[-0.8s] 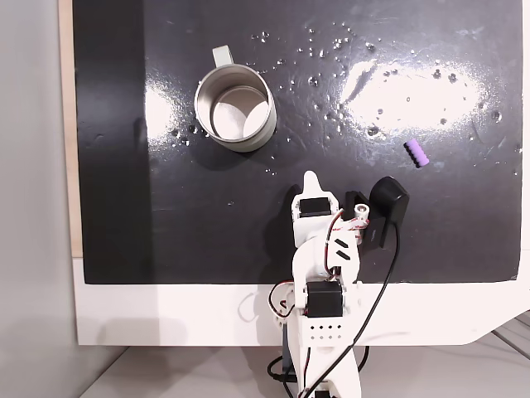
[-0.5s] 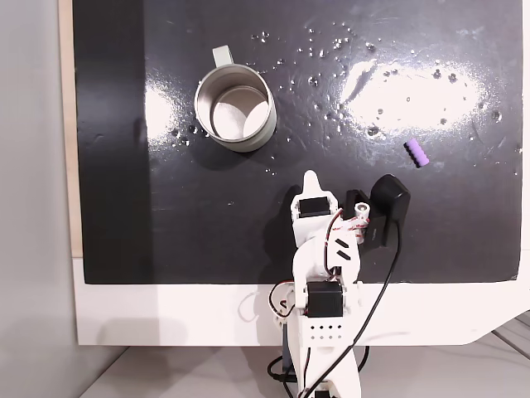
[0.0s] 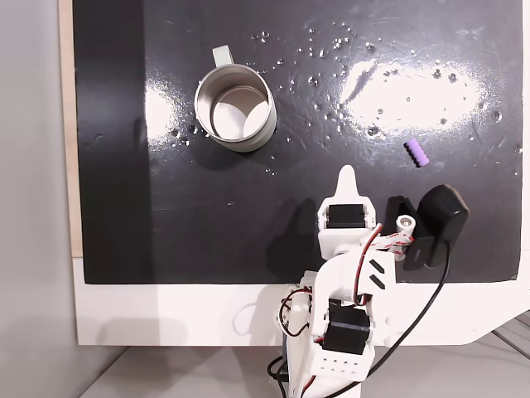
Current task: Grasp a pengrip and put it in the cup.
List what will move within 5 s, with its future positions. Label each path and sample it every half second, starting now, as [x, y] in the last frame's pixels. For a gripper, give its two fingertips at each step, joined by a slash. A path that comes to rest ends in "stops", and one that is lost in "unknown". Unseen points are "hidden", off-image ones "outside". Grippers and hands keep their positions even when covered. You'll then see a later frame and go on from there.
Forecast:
white robot gripper: [347, 166]/[346, 172] [382, 155]/[377, 171] [418, 143]/[409, 169] [426, 141]/[414, 168] [427, 140]/[414, 168] [429, 140]/[413, 167] [422, 148]/[412, 166] [425, 144]/[418, 157] [379, 128]/[376, 142] [297, 112]/[298, 126] [231, 99]/[235, 114]

